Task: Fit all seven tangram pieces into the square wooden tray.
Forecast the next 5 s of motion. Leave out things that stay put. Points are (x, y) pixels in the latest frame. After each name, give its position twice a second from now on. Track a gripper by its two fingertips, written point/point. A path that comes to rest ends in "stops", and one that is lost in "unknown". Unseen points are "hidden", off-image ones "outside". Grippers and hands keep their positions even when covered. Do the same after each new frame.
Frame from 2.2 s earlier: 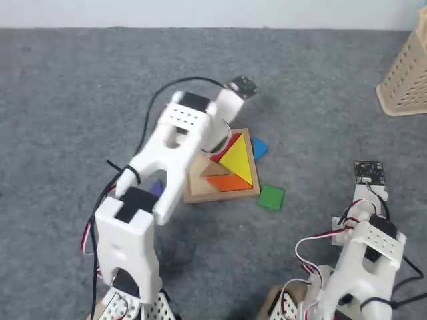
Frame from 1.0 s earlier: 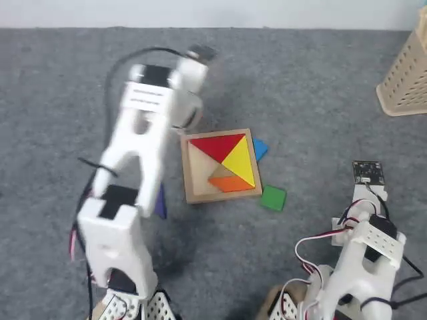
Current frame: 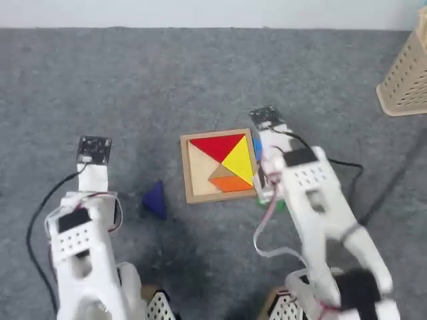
green square piece: (274, 198) (274, 196) (276, 195) (284, 194) (290, 196) (293, 201) (293, 200) (288, 193) (284, 190) (282, 190) (287, 188)
right gripper: (275, 195)/(291, 189) (270, 193)/(291, 190) (268, 191)/(292, 190) (276, 188)/(300, 188) (281, 187)/(305, 188) (284, 187)/(308, 188) (285, 184)/(310, 185) (279, 183)/(303, 183) (273, 182)/(298, 184) (268, 183)/(294, 189) (276, 184)/(299, 188)

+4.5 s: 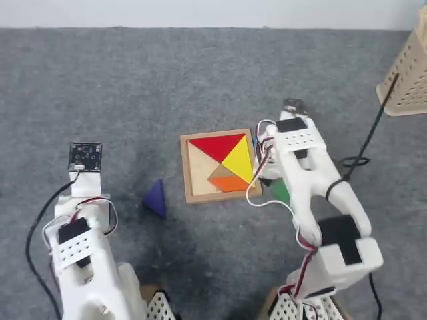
green square piece: (282, 190) (287, 188) (292, 185) (298, 185) (296, 185) (290, 182) (248, 174) (206, 167) stops
right gripper: (268, 183)/(294, 189) (276, 184)/(299, 188) (283, 185)/(305, 188) (290, 183)/(309, 185) (286, 186)/(307, 182) (280, 184)/(301, 179) (239, 178)/(257, 169) (199, 173)/(214, 159) (197, 172)/(214, 158) (206, 162)/(223, 150) (237, 146)/(254, 137)

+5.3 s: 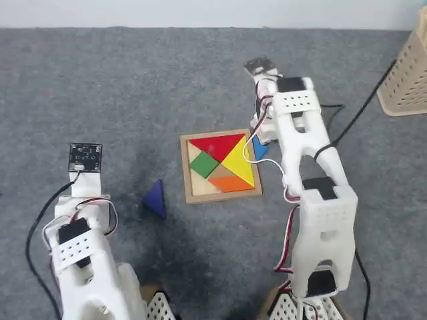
light blue triangle: (259, 149) (260, 150) (265, 148) (263, 149) (249, 153) (229, 167) hidden (194, 156) (194, 155) (188, 154) (177, 154)
left gripper: (87, 221)/(98, 221) (87, 221)/(98, 221) (87, 221)/(98, 221) (78, 224)/(88, 223) (52, 229)/(63, 227) (37, 217)/(48, 214) (57, 183)/(68, 180) (59, 173)/(69, 168) stops
right gripper: (262, 143)/(280, 137) (257, 147)/(276, 140) (259, 147)/(274, 141) (255, 149)/(268, 143) (241, 154)/(254, 148) (215, 167)/(227, 159) (200, 163)/(212, 156) (188, 155)/(201, 151) (187, 154)/(200, 150) (186, 151)/(201, 147) (183, 146)/(201, 142)

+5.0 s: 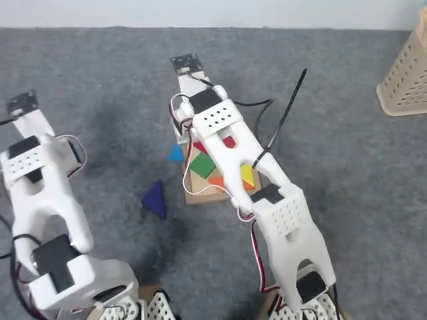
light blue triangle: (177, 154) (174, 155) hidden (177, 161) (177, 161) hidden hidden hidden hidden hidden (172, 176)
right gripper: (183, 146)/(201, 142) (177, 155)/(194, 149) (164, 169)/(179, 159) (170, 160)/(184, 152) (173, 161)/(187, 152) (168, 167)/(182, 158) (161, 176)/(175, 166) (155, 186)/(169, 175) (153, 175)/(170, 168) (157, 170)/(174, 165) (162, 172)/(179, 168)

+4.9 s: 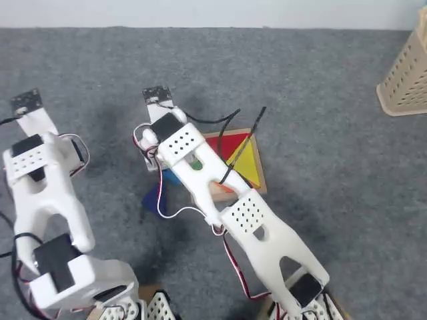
light blue triangle: (173, 175) (171, 178) (169, 182) (167, 185) hidden (169, 175) hidden hidden hidden hidden hidden
right gripper: (162, 171)/(179, 167) (159, 176)/(176, 171) (156, 182)/(173, 175) (153, 187)/(170, 179) (154, 178)/(171, 172) (161, 176)/(178, 171) (160, 184)/(177, 177) (157, 192)/(173, 183) (158, 190)/(172, 183) (159, 186)/(172, 179) (160, 186)/(173, 179)

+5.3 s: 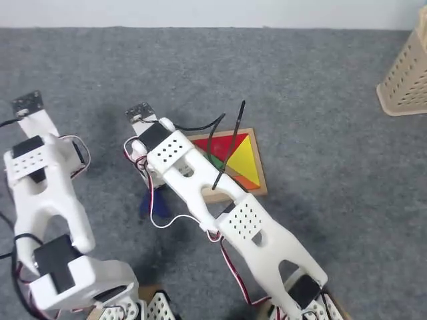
light blue triangle: hidden (195, 141) (198, 145) (200, 149) (201, 150) (201, 150) (201, 150) hidden hidden hidden (207, 157)
left gripper: (65, 174)/(75, 169) (66, 177)/(76, 172) (69, 184)/(79, 179) (73, 191)/(83, 186) stops
right gripper: (161, 186)/(173, 179) (189, 141)/(201, 135) (195, 147)/(200, 139) (202, 154)/(199, 142) (204, 153)/(202, 142) (203, 147)/(208, 138) (203, 142)/(213, 134) (201, 147)/(214, 139) (200, 158)/(212, 149) (204, 159)/(216, 150) (210, 152)/(222, 144)

